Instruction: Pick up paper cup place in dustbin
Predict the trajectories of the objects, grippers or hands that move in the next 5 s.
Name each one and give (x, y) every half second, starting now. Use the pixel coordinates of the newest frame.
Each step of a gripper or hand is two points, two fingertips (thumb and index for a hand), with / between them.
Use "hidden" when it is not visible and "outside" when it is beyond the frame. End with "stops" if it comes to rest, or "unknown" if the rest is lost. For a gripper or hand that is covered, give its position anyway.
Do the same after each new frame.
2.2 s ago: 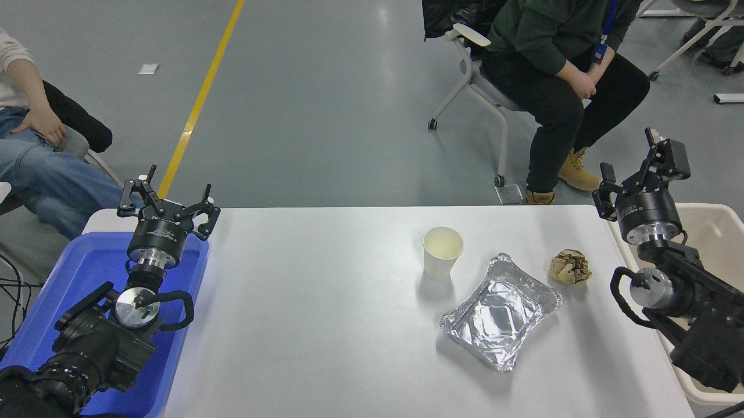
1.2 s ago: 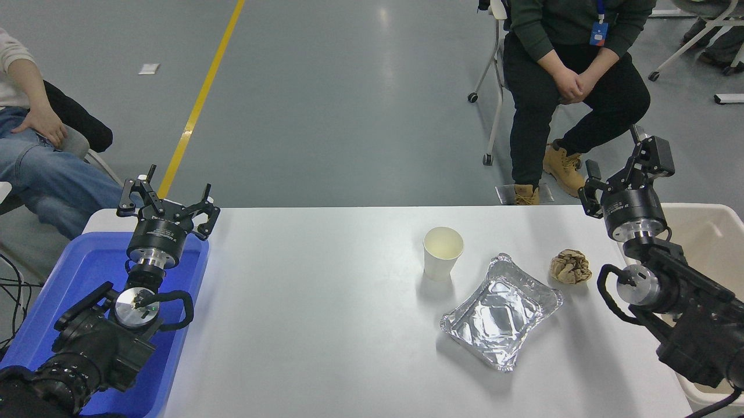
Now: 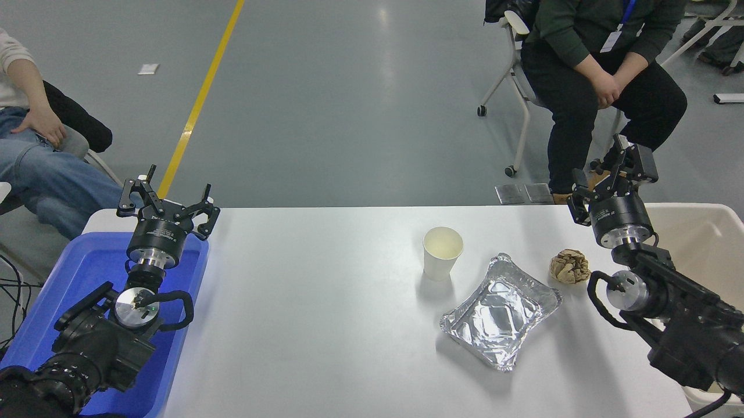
left hand of person in green: (617, 91)/(611, 105) (635, 103)/(629, 118) (632, 115)/(626, 129) (639, 124)/(633, 139) (638, 120)/(633, 134) (630, 105)/(624, 117) outside (680, 131)/(675, 145) outside outside (688, 156)/(681, 170)
right hand of person in green: (609, 86)/(601, 103) (624, 101)/(615, 119) (620, 119)/(606, 137) (628, 126)/(612, 142) (647, 116)/(632, 131) (660, 100)/(645, 115) outside (684, 125)/(670, 139) outside outside (735, 158)/(724, 177)
robot's right gripper: (615, 137)/(577, 169) (616, 138)/(578, 170) (618, 141)/(580, 173) (598, 114)/(573, 152) (526, 133)/(546, 166) (495, 164)/(541, 171) (480, 176)/(532, 174) (484, 185)/(538, 181) (472, 186)/(523, 184) (477, 212)/(523, 212) (463, 229)/(506, 232)

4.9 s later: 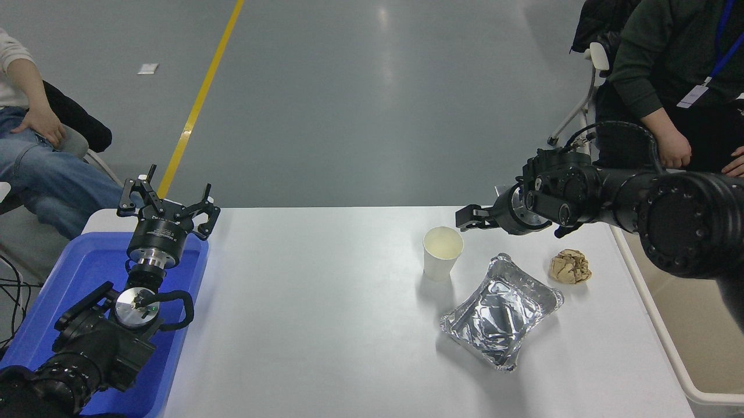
white paper cup: (441, 253) (441, 253) (441, 253) (443, 255) (450, 252) (426, 215) (431, 165) (465, 116) (558, 87) (707, 103) hidden
left hand of person in green: (689, 152)/(682, 166) (684, 168)/(678, 182) (690, 174)/(685, 188) (691, 174)/(685, 188) (691, 174)/(685, 188) outside (691, 175)/(685, 189) stops
right hand of person in green: (734, 152)/(723, 172) (738, 176)/(727, 194) (734, 176)/(723, 195) (734, 176)/(723, 195) (735, 176)/(724, 195) outside (736, 178)/(725, 196) stops
robot's right gripper: (467, 227)/(511, 230) (454, 238)/(496, 244) (452, 241)/(491, 249) (469, 252)/(476, 253) (468, 252)/(468, 252) (444, 208)/(444, 208) (436, 167)/(436, 167) (484, 106)/(484, 106) (562, 86)/(562, 86) (722, 99)/(722, 99) outside

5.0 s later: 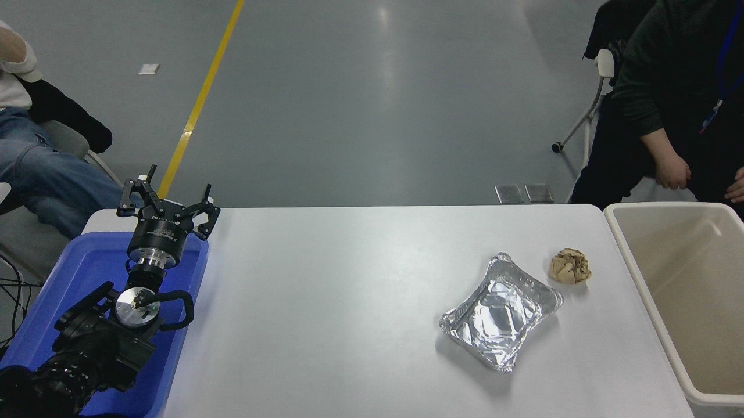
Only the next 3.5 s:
robot's right gripper: outside outside (707, 296)/(729, 324) (715, 290)/outside outside (664, 54)/(713, 79) (526, 92)/(576, 105) (473, 182)/(528, 183)

